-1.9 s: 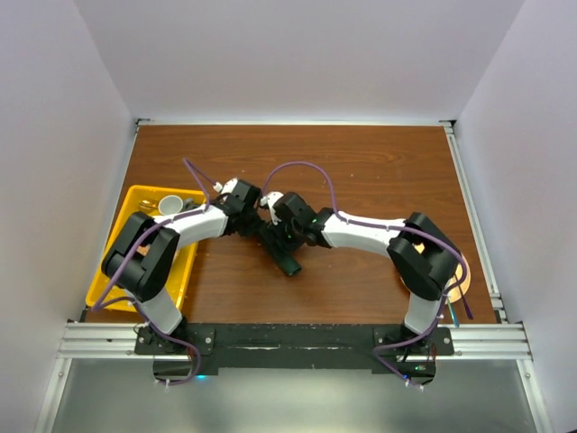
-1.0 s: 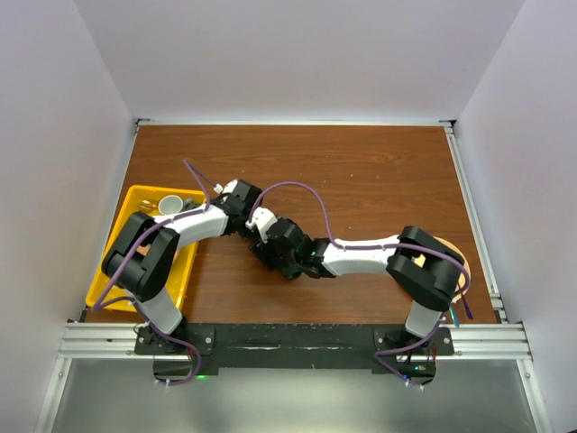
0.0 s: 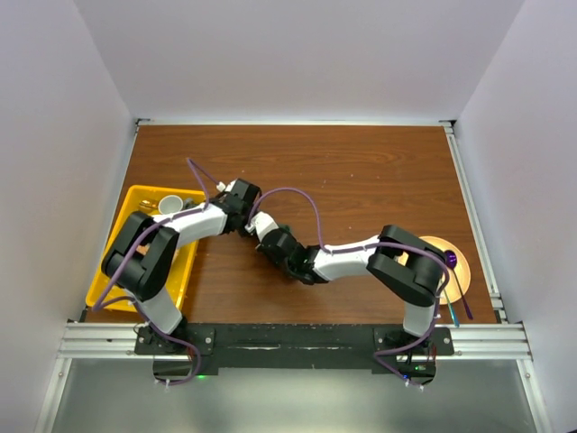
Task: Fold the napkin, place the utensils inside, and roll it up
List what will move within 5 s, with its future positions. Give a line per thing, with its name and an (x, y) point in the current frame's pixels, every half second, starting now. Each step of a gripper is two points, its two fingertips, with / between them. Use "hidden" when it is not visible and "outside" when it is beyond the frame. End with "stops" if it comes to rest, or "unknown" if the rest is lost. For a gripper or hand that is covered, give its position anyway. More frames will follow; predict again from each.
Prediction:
dark green rolled napkin: (279, 248) (275, 236) (281, 235) (286, 232) (288, 228) (288, 225) (287, 223) (288, 220) (285, 215) stops
robot's left gripper: (261, 232)/(262, 231) (241, 216)/(259, 211) (262, 214)/(269, 212) (266, 210)/(271, 209) (268, 207)/(272, 206) (267, 203)/(272, 202) (265, 200)/(271, 198) (267, 196)/(273, 194) (262, 183)/(275, 179) (231, 179)/(243, 170) (234, 187)/(246, 178)
robot's right gripper: (271, 247)/(273, 246) (269, 236)/(271, 235) (272, 235)/(273, 236) (278, 231)/(280, 231) (291, 236)/(299, 235) (304, 242)/(309, 240) (307, 245)/(319, 242) (316, 242)/(324, 241) (312, 227)/(331, 217) (281, 222)/(290, 212) (280, 225)/(291, 212)

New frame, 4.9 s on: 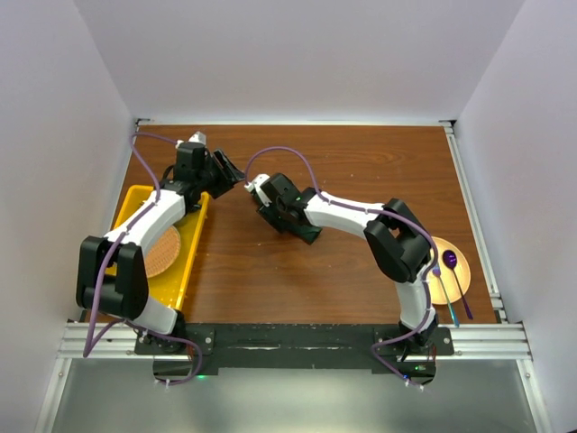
dark green rolled napkin: (287, 215) (288, 213) (287, 209) (283, 217) (283, 224) (288, 225) (287, 227) (286, 228) (284, 227) stops
robot's left gripper: (233, 185)/(245, 177) (235, 186)/(247, 177) (235, 188)/(246, 180) (244, 193)/(254, 186) (264, 198)/(272, 193) (276, 203)/(283, 199) (281, 197)/(287, 193) (283, 194)/(288, 191) (280, 196)/(285, 193) (277, 183)/(282, 179) (271, 187)/(276, 184)
robot's right gripper: (279, 225)/(289, 213) (282, 222)/(293, 209) (286, 212)/(290, 208) (276, 221)/(281, 220) (279, 225)/(282, 228) (291, 225)/(291, 225) (287, 223)/(291, 225) (290, 217)/(300, 218) (287, 235)/(288, 235) (286, 234)/(287, 234) (287, 245)/(289, 245)

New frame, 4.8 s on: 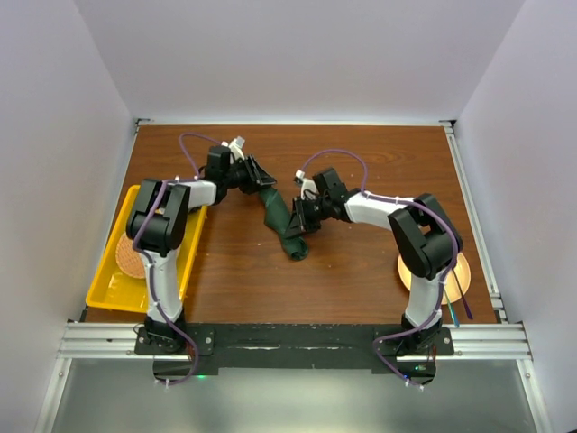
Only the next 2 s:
robot's left gripper: (270, 184)/(276, 181) (271, 182)/(276, 179) (270, 183)/(276, 180) (274, 169)/(282, 167) (242, 184)/(256, 191)
robot's right gripper: (285, 237)/(286, 237) (286, 239)/(287, 238) (292, 255)/(293, 255) (294, 234)/(297, 234) (335, 213)/(364, 209)

